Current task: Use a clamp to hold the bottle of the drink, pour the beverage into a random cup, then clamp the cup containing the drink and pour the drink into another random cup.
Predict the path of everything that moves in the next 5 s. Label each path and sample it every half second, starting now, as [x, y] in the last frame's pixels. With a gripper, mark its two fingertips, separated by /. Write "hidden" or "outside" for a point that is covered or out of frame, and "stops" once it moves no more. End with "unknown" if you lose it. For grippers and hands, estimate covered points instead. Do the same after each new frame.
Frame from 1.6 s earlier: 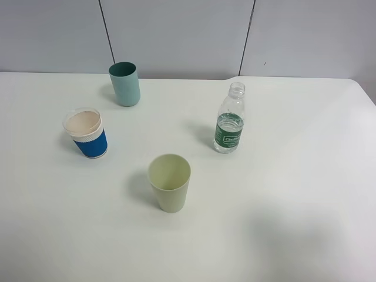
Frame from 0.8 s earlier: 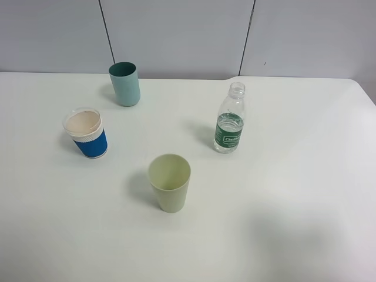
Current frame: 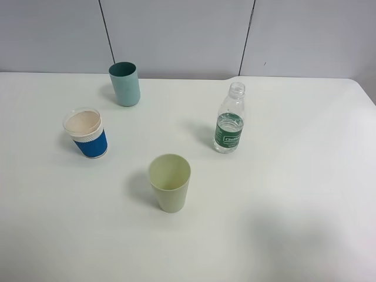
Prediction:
black robot gripper: outside outside outside outside outside outside outside outside [359, 111]/[373, 100] [297, 126]/[331, 112] [263, 140]/[299, 124]

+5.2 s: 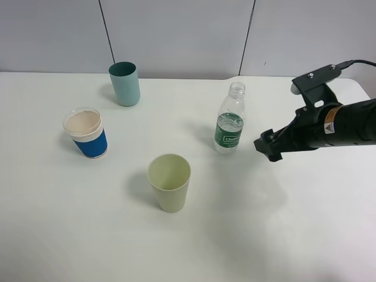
clear bottle with green label: [230, 120] [230, 120] [230, 120] [231, 119] [234, 118] [238, 116] [242, 114] [237, 88] [202, 60] [156, 55] [126, 63]
black robot gripper: [255, 143]/[291, 126] [240, 140]/[275, 121] [226, 137]/[259, 116] [215, 133]/[245, 112] [220, 128]/[242, 112] [224, 124]/[246, 112] [228, 121]/[250, 112] [223, 96]/[244, 89] [190, 69]/[213, 60] [144, 65]/[167, 53] [120, 75]/[135, 58]

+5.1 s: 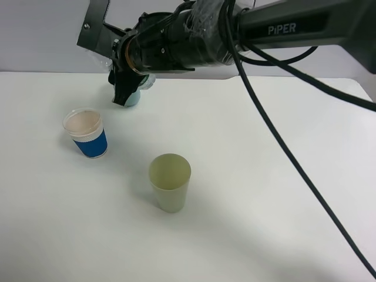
clear bottle with green label: [120, 66] [112, 72] hidden hidden hidden hidden hidden hidden hidden hidden [112, 68]
black robot gripper: [117, 78]/[129, 59] [113, 84]/[120, 63] [111, 89]/[115, 65] [112, 89]/[112, 64] [111, 90]/[107, 63] [111, 89]/[105, 63] [113, 86]/[105, 61] [115, 85]/[105, 60] [117, 82]/[106, 58] [119, 79]/[107, 56] [119, 78]/[107, 54]

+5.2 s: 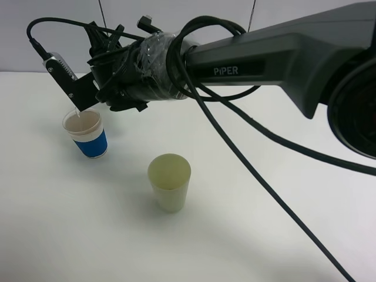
clear bottle with green label: [112, 68] [110, 66] [110, 65] [109, 63] [109, 61] [109, 60] [109, 57] [108, 54] [107, 52] stops
black robot gripper: [119, 77]/[107, 53] [120, 75]/[106, 51] [120, 73]/[105, 50] [120, 71]/[105, 49] [121, 68]/[104, 47] [121, 66]/[103, 45] [121, 62]/[103, 43] [121, 58]/[101, 40] [121, 55]/[100, 38] stops

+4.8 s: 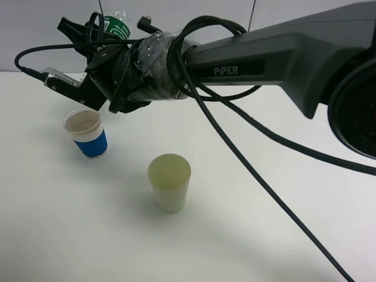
clear bottle with green label: [106, 49] [108, 54] [114, 61] [131, 47] [162, 21] [187, 6] [199, 8] [204, 59] [204, 91] [203, 106] [203, 109]
black robot gripper: [120, 50]/[98, 36] [120, 58]/[102, 40] [118, 72]/[117, 49] [127, 58]/[143, 40] [151, 27]/[173, 14] outside [193, 12]/[210, 5] [192, 68]/[213, 60] [191, 102]/[213, 92] [190, 117]/[212, 106] [190, 109]/[215, 97]

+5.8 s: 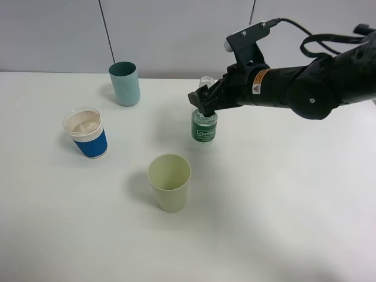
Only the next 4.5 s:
black robot gripper: [189, 96]/[220, 83] [228, 64]/[258, 51] [300, 53]/[329, 39] outside outside outside outside outside outside outside

